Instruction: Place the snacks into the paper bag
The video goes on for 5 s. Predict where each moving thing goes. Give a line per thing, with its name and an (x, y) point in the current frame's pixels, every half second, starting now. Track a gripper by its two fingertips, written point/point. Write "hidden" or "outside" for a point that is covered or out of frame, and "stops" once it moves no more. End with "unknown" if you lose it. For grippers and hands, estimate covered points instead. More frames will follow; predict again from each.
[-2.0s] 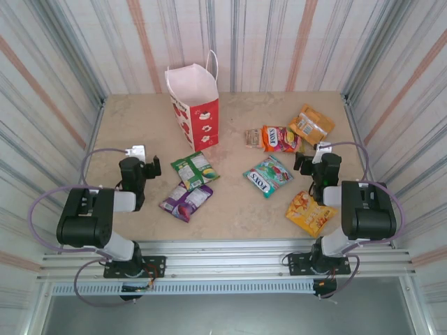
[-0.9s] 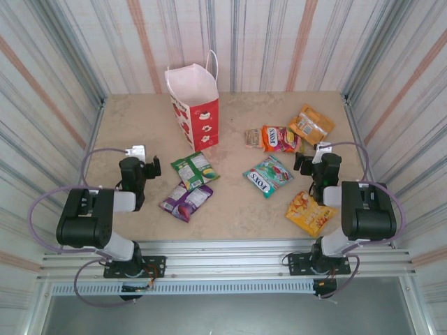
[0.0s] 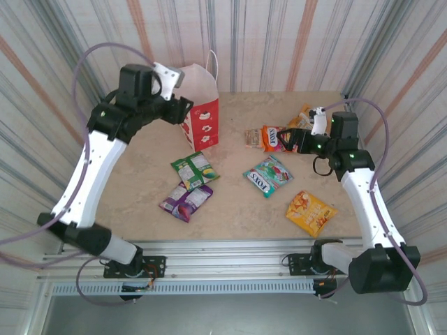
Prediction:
red and white paper bag: (195, 105) (195, 105) (195, 106) (185, 114) (166, 127) (150, 138) (135, 149) stops
robot's left gripper: (173, 98)/(191, 105) (196, 102)/(210, 111) (201, 105)/(211, 112) (199, 107)/(199, 107) (161, 118)/(161, 118) (147, 144)/(147, 144) (142, 157)/(142, 157) (138, 142)/(144, 160) (134, 131)/(154, 150) (139, 131)/(161, 135) (142, 139)/(161, 139)
robot's right gripper: (278, 135)/(297, 137) (269, 136)/(288, 138) (268, 137)/(285, 139) (267, 138)/(285, 139) (258, 142)/(275, 142) (238, 145)/(254, 143) (218, 149)/(234, 145) (210, 148)/(226, 143) (207, 148)/(222, 143) stops

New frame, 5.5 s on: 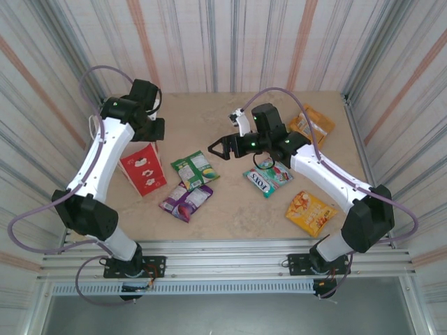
red and white paper bag: (137, 149) (144, 143) stops
green snack packet: (195, 170) (195, 170) (195, 170) (195, 170) (195, 170) (195, 170) (195, 170) (195, 170) (192, 167) (204, 166) (215, 166)
robot's left gripper: (153, 136)/(154, 136) (155, 142)/(155, 142) (155, 149)/(157, 150) (142, 145)/(160, 151) (138, 148)/(161, 154) (133, 150)/(161, 156) (133, 160)/(161, 165) (138, 158)/(165, 162) (141, 156)/(167, 161) (150, 151)/(171, 162) (174, 152)/(185, 172)
robot's right gripper: (210, 150)/(226, 145) (213, 154)/(230, 149) (213, 157)/(230, 152) (213, 159)/(231, 154) (212, 160)/(230, 157) (213, 164)/(231, 170) (210, 175)/(219, 182) (210, 178)/(217, 185) (210, 170)/(212, 172) (216, 159)/(217, 159) (234, 153)/(235, 152)

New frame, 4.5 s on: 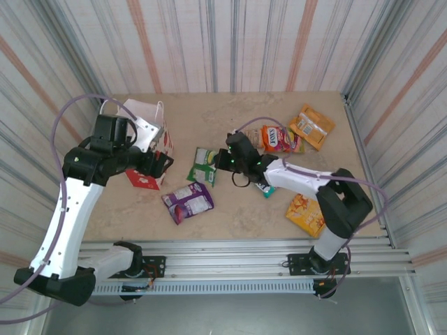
green snack packet: (204, 166) (215, 166) (226, 168) (225, 174) (223, 173) (217, 138) (170, 74) (138, 75) (138, 115) (143, 140) (148, 148)
robot's left gripper: (151, 150)/(172, 162) (174, 152)/(186, 173) (204, 158)/(208, 183) (220, 166)/(221, 179) (221, 170)/(221, 172) (210, 136)/(210, 138) (162, 78)/(163, 79) (132, 79)/(134, 80) (131, 113)/(133, 113) (120, 112)/(135, 115) (117, 134)/(132, 134)
robot's right gripper: (216, 158)/(217, 159) (234, 153)/(235, 152) (237, 159)/(238, 157) (234, 167)/(234, 165) (233, 164)/(233, 162) (241, 163)/(248, 149) (232, 170)/(239, 159) (223, 174)/(229, 163) (219, 176)/(226, 166) (216, 173)/(225, 164) (215, 176)/(226, 172)

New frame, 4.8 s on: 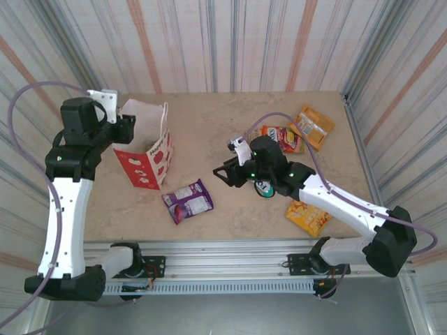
purple snack packet: (187, 202) (187, 202) (187, 202) (187, 202) (191, 197) (216, 178) (222, 168) (217, 170) (210, 175) (206, 165) (195, 102)
robot's left gripper: (118, 118)/(134, 119) (115, 159)/(129, 157) (123, 188)/(135, 185) (124, 188)/(136, 185) (126, 186)/(138, 183) (143, 175)/(154, 177) (168, 176)/(176, 187) (189, 176)/(194, 192) (203, 173)/(206, 187) (202, 170)/(203, 173) (189, 109)/(192, 112)
robot's right gripper: (215, 173)/(225, 166) (213, 188)/(227, 186) (207, 199)/(215, 198) (206, 198)/(212, 197) (209, 195)/(210, 195) (220, 178)/(220, 178) (234, 164)/(234, 163) (226, 165)/(226, 165) (223, 166)/(223, 166) (225, 166)/(225, 155) (238, 163)/(244, 150)

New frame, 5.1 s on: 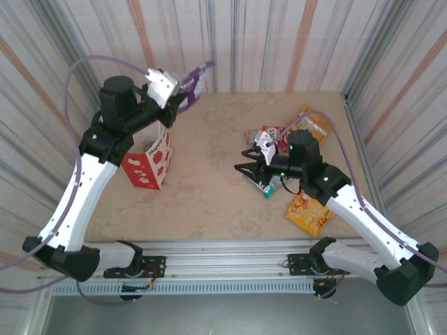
purple snack packet: (192, 87) (162, 89) (143, 100) (138, 125) (134, 149) stops
robot's left gripper: (182, 91)/(186, 94) (144, 71)/(148, 72) (136, 108)/(140, 109) (128, 96)/(144, 99) (176, 97)/(190, 105) (240, 132)/(252, 141) (257, 156)/(269, 160) (251, 160)/(264, 161) (250, 169)/(262, 168) (253, 169)/(262, 167) (257, 165)/(259, 164)
robot's right gripper: (236, 167)/(242, 155) (234, 169)/(242, 159) (230, 172)/(238, 164) (230, 169)/(239, 161) (254, 156)/(265, 156) (282, 165)/(292, 173) (283, 179)/(291, 189) (277, 179)/(284, 188) (276, 176)/(282, 183) (273, 173)/(277, 178) (272, 166)/(278, 173)

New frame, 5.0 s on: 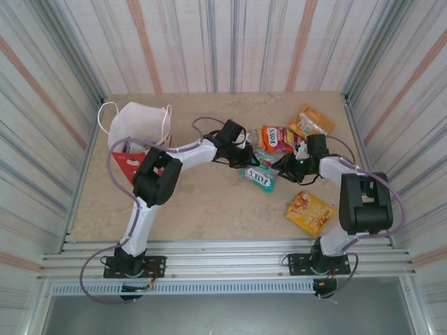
teal Fox's candy packet: (262, 170) (252, 140) (212, 106) (151, 88) (141, 106) hidden hidden hidden hidden (146, 145) (146, 145)
robot's left gripper: (257, 165)/(259, 164) (249, 135)/(251, 135) (204, 102)/(206, 103) (130, 82)/(134, 83) (126, 103)/(129, 104) (117, 102)/(133, 106) (169, 101)/(185, 109) (238, 134)/(251, 142) (254, 150)/(266, 157) (255, 155)/(267, 162) (254, 158)/(267, 164)
robot's right gripper: (272, 167)/(278, 173) (275, 152)/(283, 156) (239, 148)/(248, 147) (199, 155)/(208, 152) (199, 158)/(208, 155) (206, 158)/(216, 155) (245, 148)/(256, 149) (307, 171)/(320, 182) (324, 197)/(336, 218) (307, 199)/(317, 218) (317, 194)/(328, 218)

